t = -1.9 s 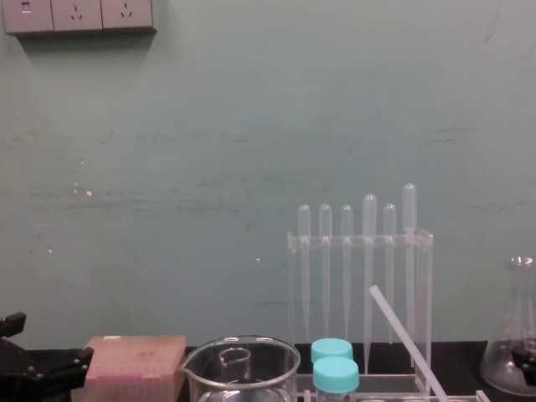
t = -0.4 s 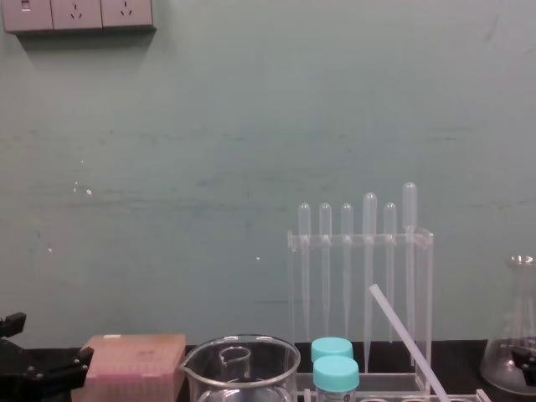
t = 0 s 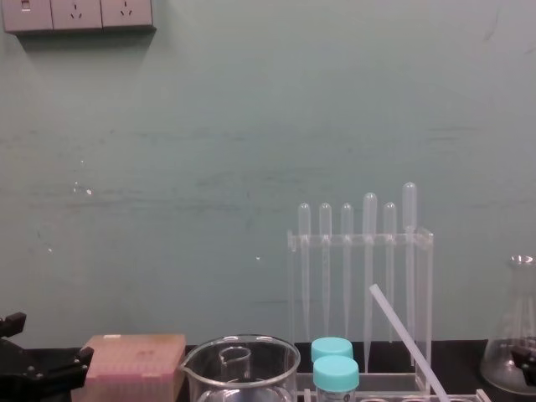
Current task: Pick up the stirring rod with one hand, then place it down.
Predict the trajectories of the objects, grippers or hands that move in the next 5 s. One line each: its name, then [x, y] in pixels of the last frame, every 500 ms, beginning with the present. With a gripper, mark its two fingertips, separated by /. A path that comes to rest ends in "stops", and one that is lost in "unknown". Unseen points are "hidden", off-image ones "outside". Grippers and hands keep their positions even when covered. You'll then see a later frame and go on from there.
white stirring rod: [437, 389] [437, 389] [437, 389] [437, 389] [437, 389] [437, 389] [438, 387] [442, 381] [445, 376] [452, 271] [456, 220]
right black gripper: [515, 356]/[534, 320] [515, 356]/[534, 320] [476, 292]/[534, 250] [400, 322]/[451, 279] [371, 349]/[416, 319] [371, 347]/[415, 318] [375, 342]/[414, 317] [387, 331]/[415, 314] [398, 321]/[416, 312] [421, 212]/[436, 208] [443, 159]/[458, 157]

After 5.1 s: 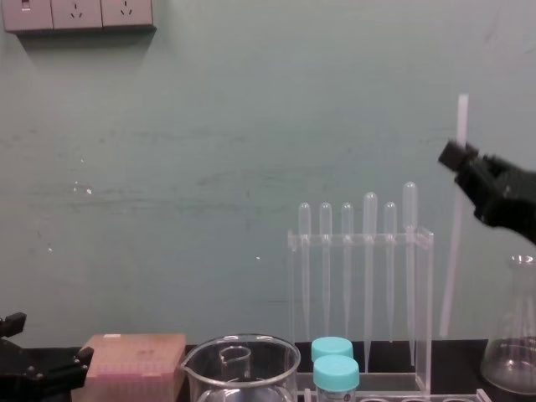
white stirring rod: [456, 216] [458, 241] [458, 239] [457, 239] [457, 239] [457, 239] [457, 239] [457, 239] [457, 239] [457, 245] [459, 264]
right black gripper: [446, 154]/[461, 153] [446, 180]/[460, 178] [445, 178]/[459, 177] [445, 178]/[459, 176] [445, 178]/[459, 176] [445, 178]/[459, 176] [445, 178]/[459, 176] [445, 178]/[459, 176] [445, 178]/[459, 176] [442, 182]/[457, 180] [438, 197]/[454, 195]

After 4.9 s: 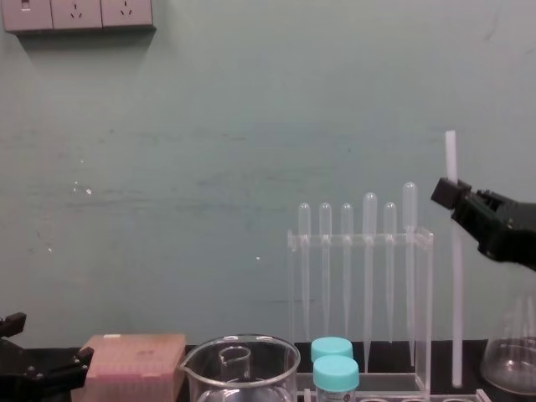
white stirring rod: [457, 259] [464, 287] [459, 312] [450, 345] [447, 374] [447, 378] [441, 385] stops
right black gripper: [438, 191]/[454, 189] [437, 222]/[454, 218] [432, 250]/[447, 245] [420, 284]/[433, 278] [413, 312]/[427, 306] [412, 316]/[426, 309] [405, 317]/[422, 304] [395, 322]/[427, 300] [445, 237]/[496, 223] [489, 255]/[523, 239] [528, 304]/[534, 282]

